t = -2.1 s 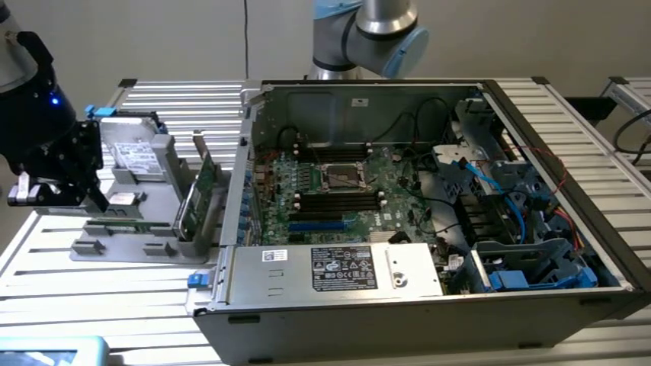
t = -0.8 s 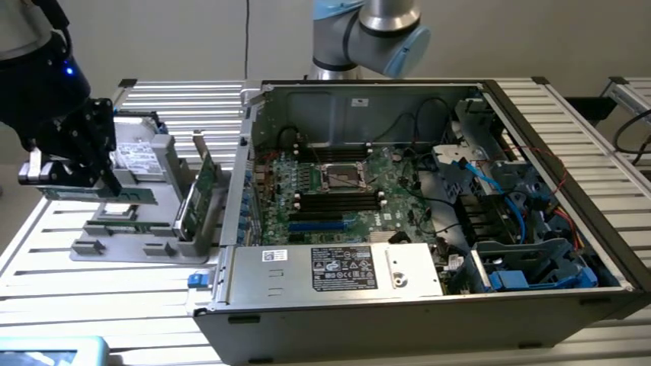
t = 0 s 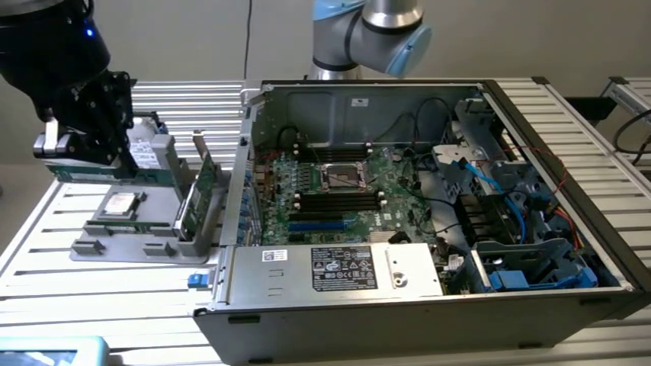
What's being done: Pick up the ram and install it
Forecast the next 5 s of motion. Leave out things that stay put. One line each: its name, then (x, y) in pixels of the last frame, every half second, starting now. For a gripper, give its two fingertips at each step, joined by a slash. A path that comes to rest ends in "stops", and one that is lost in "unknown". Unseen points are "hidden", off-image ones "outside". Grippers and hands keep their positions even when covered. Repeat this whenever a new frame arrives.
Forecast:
green RAM stick: (112, 176) (128, 168) (146, 165) (164, 163) (182, 161) (203, 160) (224, 159) (245, 158) (266, 157) (290, 157) (305, 156)
gripper: (130, 172)/(129, 174) (145, 165)/(144, 167) (165, 163)/(164, 165) (185, 160)/(184, 162) (203, 158)/(203, 160) (224, 156)/(224, 158) (246, 156)/(245, 158) (267, 155)/(266, 157) (288, 155)/(287, 157) (307, 155)/(307, 157) (324, 154)/(324, 156)

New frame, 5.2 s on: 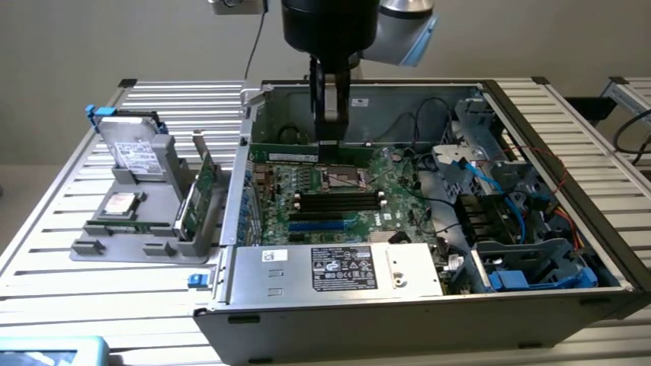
green RAM stick: (311, 156) (325, 149) (334, 142) (338, 134) (342, 126) (345, 119) (345, 113) stops
gripper: (330, 153)/(330, 154) (343, 146)/(344, 148) (354, 138)/(354, 139) (361, 129)/(361, 130) (360, 121)/(360, 123) (359, 114)/(359, 116) (358, 109)/(358, 110) stops

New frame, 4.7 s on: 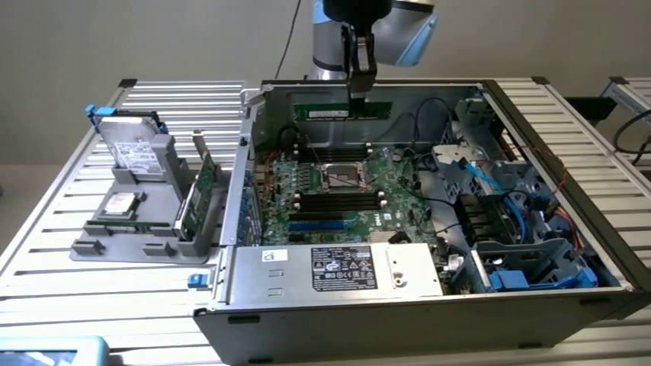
green RAM stick: (342, 112) (342, 112) (342, 114) (343, 117) (343, 119) (343, 122) (343, 126) (343, 131) (343, 136) (342, 141) (341, 147)
gripper: (355, 109)/(356, 110) (355, 109)/(355, 110) (354, 110)/(354, 111) (356, 114)/(356, 115) (356, 115)/(356, 117) (356, 118)/(356, 120) (355, 124)/(355, 125) (355, 128)/(355, 129) (355, 133)/(355, 134) (354, 139)/(355, 140) (355, 145)/(355, 146)

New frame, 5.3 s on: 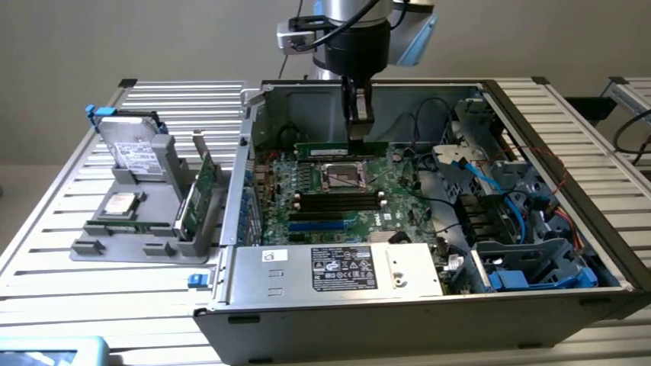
green RAM stick: (341, 150) (341, 155) (341, 159) (341, 163) (341, 168) (342, 172) (342, 176) stops
gripper: (354, 148)/(355, 149) (354, 152)/(354, 153) (354, 157)/(354, 158) (354, 161)/(354, 162) (354, 166)/(354, 167) (354, 170)/(354, 171) (355, 174)/(355, 176) stops

